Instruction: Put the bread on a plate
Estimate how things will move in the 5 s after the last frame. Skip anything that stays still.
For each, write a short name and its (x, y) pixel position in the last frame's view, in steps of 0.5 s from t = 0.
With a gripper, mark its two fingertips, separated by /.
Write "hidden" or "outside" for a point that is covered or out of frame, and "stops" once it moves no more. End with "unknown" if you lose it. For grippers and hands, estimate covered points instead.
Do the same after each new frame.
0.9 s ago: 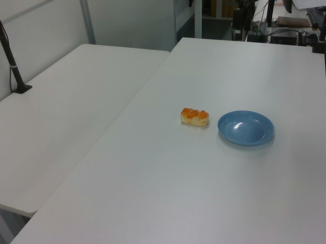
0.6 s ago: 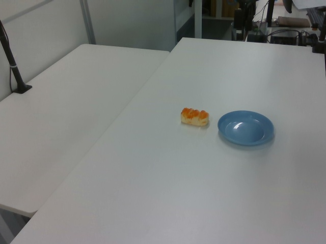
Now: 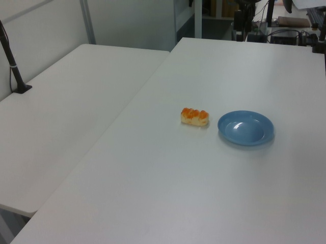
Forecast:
orange-topped bread roll: (195, 117) (195, 117) (195, 117) (195, 117) (195, 117) (194, 117) (197, 111) (224, 108) (243, 122) (243, 126) (243, 126)
gripper: (248, 32)/(240, 41) (239, 41)/(232, 50) (219, 66)/(211, 76) (208, 90)/(200, 101) (202, 107)/(193, 119) (198, 113)/(191, 123) (196, 108)/(191, 113) (226, 107)/(223, 112) (243, 120)/(241, 127) (243, 115)/(240, 128) (238, 75)/(232, 88)

